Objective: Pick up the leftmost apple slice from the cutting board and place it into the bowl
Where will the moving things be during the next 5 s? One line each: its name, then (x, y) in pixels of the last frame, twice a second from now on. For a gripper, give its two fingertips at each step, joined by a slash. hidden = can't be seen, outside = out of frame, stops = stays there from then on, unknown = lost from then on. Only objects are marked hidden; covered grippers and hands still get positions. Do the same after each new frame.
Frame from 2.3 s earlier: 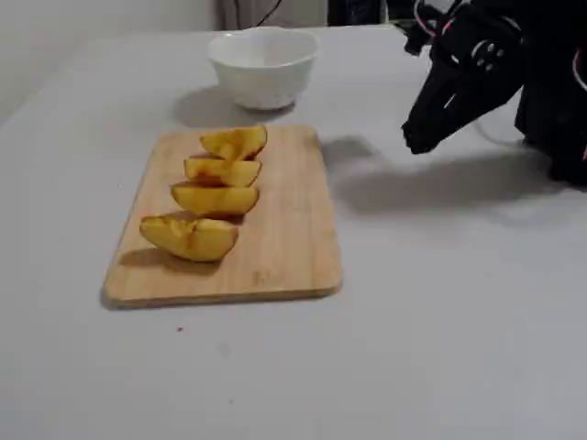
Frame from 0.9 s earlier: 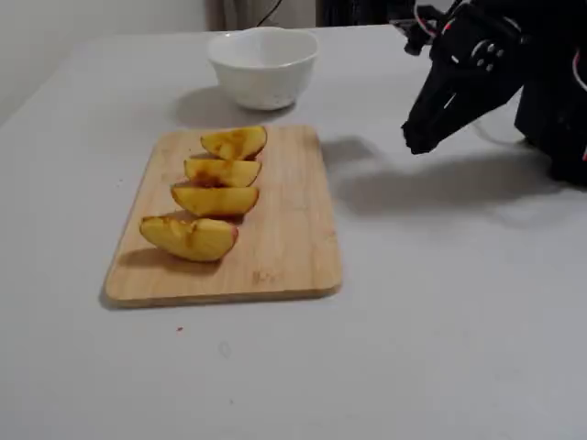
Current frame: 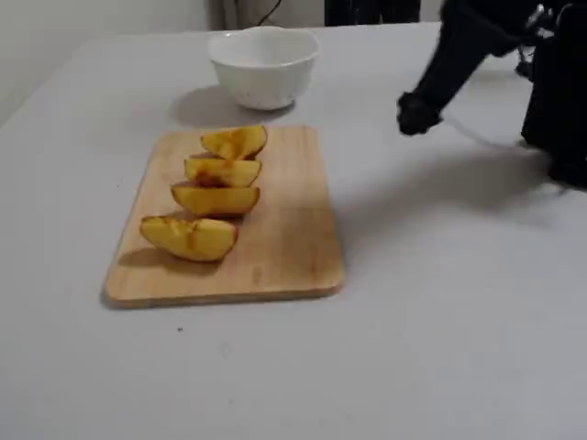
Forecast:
apple slice with red skin: (189, 238) (189, 238) (189, 238) (189, 238) (189, 238) (193, 217) (174, 27) (211, 29) (249, 30) (250, 55) (251, 74)
black robot gripper: (409, 132)/(403, 115) (313, 235)/(303, 194) (251, 254)/(245, 203) (213, 258)/(215, 210) (186, 264)/(194, 222) (177, 243)/(193, 211) (155, 30)/(188, 46) (199, 33)/(226, 46) (242, 35)/(264, 46) (247, 50)/(267, 56) (252, 45)/(267, 49)

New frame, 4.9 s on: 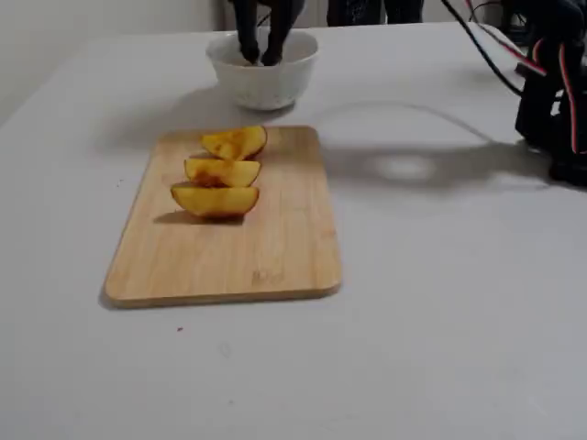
black robot gripper: (251, 61)/(269, 64) (254, 11)/(262, 19) outside outside (410, 128)/(418, 137) (409, 125)/(416, 133) (407, 120)/(414, 128) stops

